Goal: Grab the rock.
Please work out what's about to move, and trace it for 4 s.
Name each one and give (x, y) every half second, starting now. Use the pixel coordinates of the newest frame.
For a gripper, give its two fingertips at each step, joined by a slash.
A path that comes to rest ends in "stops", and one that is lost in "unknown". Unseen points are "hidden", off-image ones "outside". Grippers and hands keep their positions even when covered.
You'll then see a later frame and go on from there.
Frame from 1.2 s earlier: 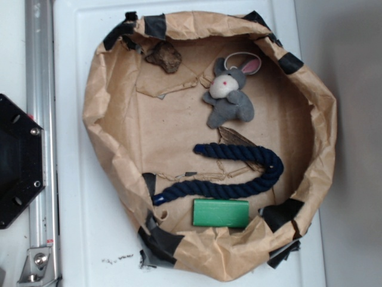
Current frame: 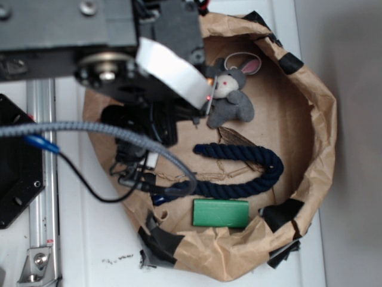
robot gripper: (122, 99)/(182, 108) (133, 88)/(188, 99) (133, 75)/(182, 88) (130, 61)/(176, 75) (142, 49)/(184, 67) (148, 51)/(179, 64) (154, 53)/(179, 63) (164, 59)/(190, 70) (182, 71)/(210, 81)

